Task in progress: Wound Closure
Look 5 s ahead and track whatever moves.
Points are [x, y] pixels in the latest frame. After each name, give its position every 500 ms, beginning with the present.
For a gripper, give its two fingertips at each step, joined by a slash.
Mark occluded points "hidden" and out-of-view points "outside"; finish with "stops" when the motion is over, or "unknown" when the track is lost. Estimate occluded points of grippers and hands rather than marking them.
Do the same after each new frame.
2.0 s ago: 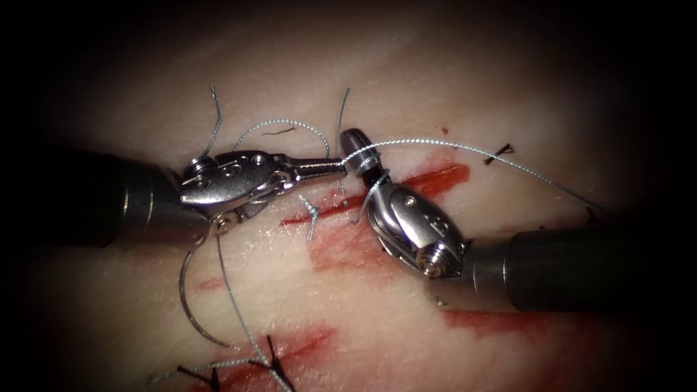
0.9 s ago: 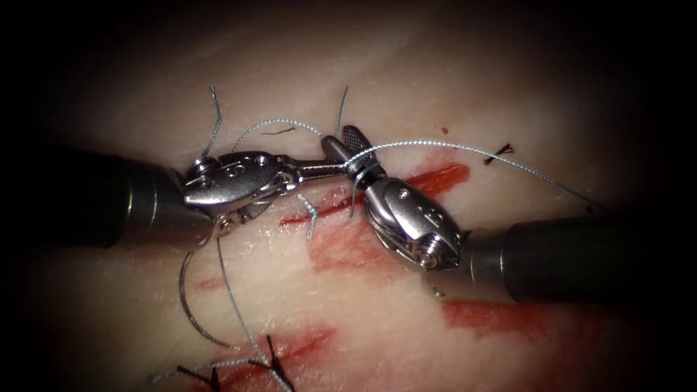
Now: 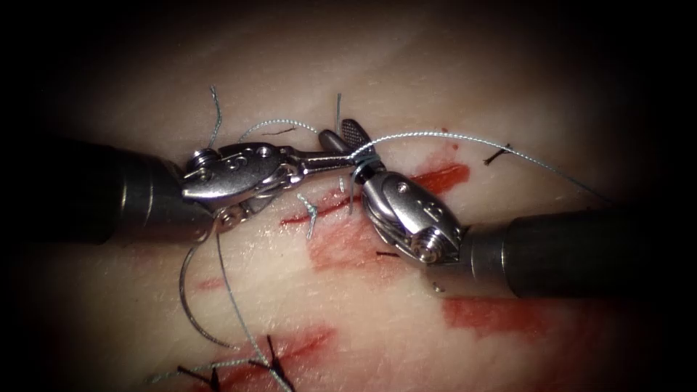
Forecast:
left gripper: [355, 156]/[355, 163] [355, 153]/[355, 160] [355, 149]/[355, 156] [355, 148]/[355, 154] [354, 151]/[354, 158] [354, 155]/[354, 163] [354, 153]/[354, 161] [355, 149]/[355, 158] [355, 146]/[355, 155] [348, 143]/[348, 150] [322, 111]/[323, 120]
right gripper: [322, 133]/[346, 121] [325, 131]/[350, 118] [328, 128]/[353, 115] [330, 130]/[356, 117] [331, 151]/[354, 134] [332, 172]/[352, 152] [332, 173]/[353, 152] [333, 169]/[354, 147] [333, 164]/[355, 143] [337, 167]/[342, 135] [342, 149]/[350, 144]

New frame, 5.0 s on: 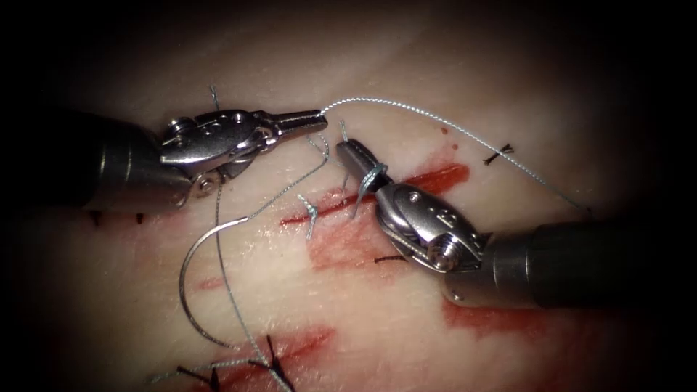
light blue suture thread: [381, 147] [375, 146] [370, 143] [368, 140] [366, 139] [359, 142] [350, 145] [340, 148] [335, 162] [332, 179] [334, 172]
curved suture needle: [190, 272] [190, 273] [194, 276] [193, 282] [193, 284] [194, 286] stops
black suture scrap: [397, 258] [397, 260] [394, 278] [392, 287] stops
left gripper: [326, 114]/[327, 124] [277, 60]/[279, 66] [273, 13]/[275, 16] [271, 0]/[273, 1] [264, 0]/[266, 0] [267, 0]/[269, 1] [274, 0]/[276, 2] [281, 0]/[283, 3] [318, 5]/[320, 10] [366, 13]/[368, 20] [375, 18]/[378, 26]
right gripper: [339, 146]/[347, 140] [377, 196]/[385, 189] [381, 249]/[386, 241] [371, 270]/[376, 262] [363, 276]/[368, 267] [361, 287]/[367, 272] [360, 300]/[369, 278] [360, 313]/[371, 284] [358, 260]/[366, 237] [355, 182]/[360, 171] [280, 191]/[285, 182]

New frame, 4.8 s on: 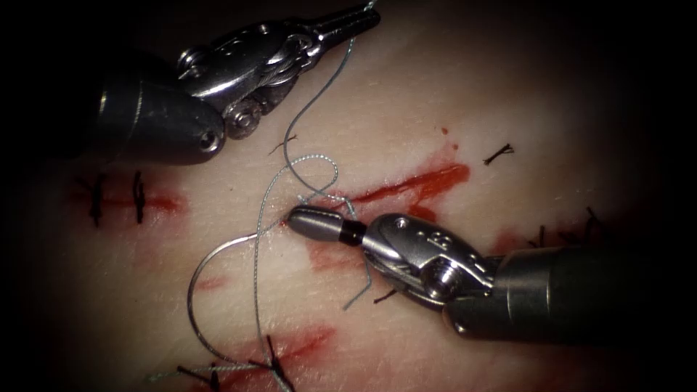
light blue suture thread: [332, 180] [338, 158] [359, 131] [346, 136] [365, 147] [367, 154] [370, 162] [375, 165] [377, 166] [376, 170] [367, 190]
left gripper: [376, 12]/[378, 20] [374, 29]/[377, 38] [303, 81]/[305, 88] [260, 95]/[262, 102] [316, 130]/[317, 137] [337, 139]/[338, 145] [357, 153]/[358, 161] [364, 157]/[365, 165] [366, 157]/[367, 166] [359, 167]/[360, 176] [320, 214]/[320, 223]
right gripper: [289, 220]/[293, 210] [262, 133]/[269, 126] [285, 91]/[294, 84] [305, 76]/[314, 70] [295, 110]/[302, 101] [300, 177]/[302, 169] [303, 225]/[304, 219] [347, 237]/[346, 230] [357, 244]/[356, 238] [359, 243]/[358, 237] [367, 202]/[366, 196]

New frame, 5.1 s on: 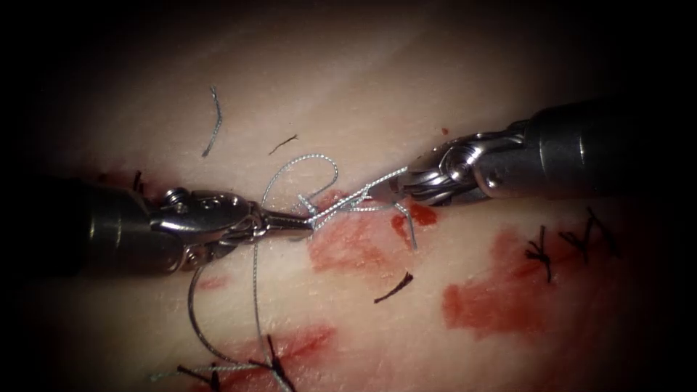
light blue suture thread: [365, 194] [366, 227] [370, 241] [375, 249] [379, 256] [379, 223] [346, 174] [342, 164] [344, 165] [346, 162] [358, 140]
curved suture needle: [197, 290] [199, 289] [199, 292] [199, 295] [198, 298] [191, 303] [185, 305] stops
left gripper: [313, 223]/[311, 232] [325, 327]/[322, 334] [350, 361]/[346, 366] [377, 378]/[374, 381] [400, 391]/[396, 391] [415, 371]/[412, 379] [365, 143]/[365, 151] [357, 127]/[357, 135] [363, 128]/[363, 137] [371, 118]/[372, 125] [348, 126]/[349, 133]
right gripper: [368, 194]/[368, 187] [353, 166]/[354, 158] [352, 157]/[353, 149] [355, 154]/[356, 146] [358, 150]/[358, 142] [364, 137]/[375, 86] [377, 172]/[391, 118] [386, 159]/[401, 109] [343, 174]/[345, 165] [304, 203]/[305, 194] [291, 192]/[294, 182]

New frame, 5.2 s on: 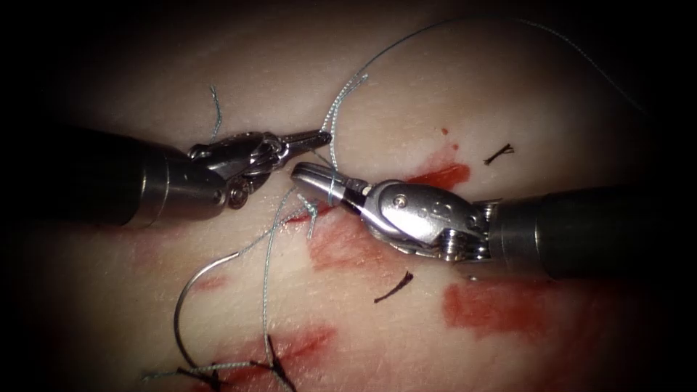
light blue suture thread: [365, 125] [370, 136] [369, 134] [368, 133] [368, 133] [368, 132] [367, 130] [359, 126] [338, 142] [330, 153] [328, 159]
left gripper: [330, 134]/[331, 140] [331, 157]/[332, 163] [325, 152]/[326, 159] [324, 151]/[325, 158] [330, 154]/[331, 161] [332, 153]/[333, 160] [325, 145]/[326, 151] [289, 95]/[291, 101] [270, 36]/[272, 41] [276, 21]/[278, 27] [283, 12]/[285, 17]
right gripper: [292, 176]/[296, 167] [315, 137]/[321, 128] [326, 137]/[334, 129] [334, 137]/[342, 130] [334, 140]/[343, 131] [326, 141]/[339, 126] [322, 136]/[330, 127] [348, 177]/[355, 169] [359, 243]/[364, 233] [348, 258]/[348, 249] [345, 262]/[343, 253]

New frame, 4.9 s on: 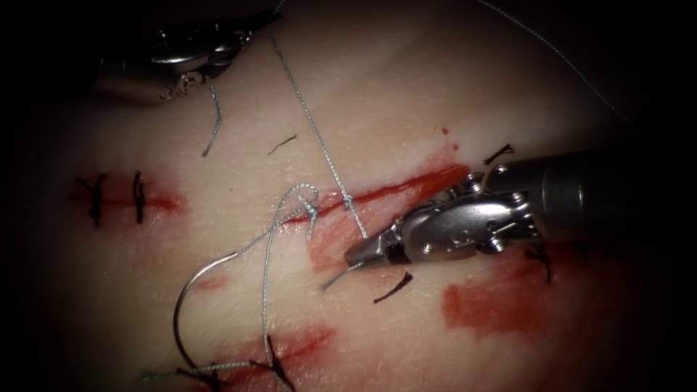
light blue suture thread: [328, 159] [329, 158] [327, 156] [328, 156] [329, 161] [329, 174] [334, 180] [342, 180] [347, 180] [338, 176] [346, 179]
left gripper: [280, 12]/[282, 17] [296, 10]/[298, 15] [294, 12]/[296, 17] [293, 13]/[295, 18] [309, 14]/[311, 19] [349, 15]/[351, 22] [364, 11]/[366, 17] [362, 4]/[365, 7] [362, 0]/[364, 1] stops
right gripper: [347, 264]/[345, 255] [335, 257]/[334, 247] [328, 252]/[330, 240] [335, 252]/[337, 240] [341, 246]/[349, 225] [349, 232]/[371, 189] [341, 214]/[371, 165] [322, 192]/[357, 150] [305, 176]/[342, 138] [292, 168]/[330, 131] [288, 166]/[328, 129]

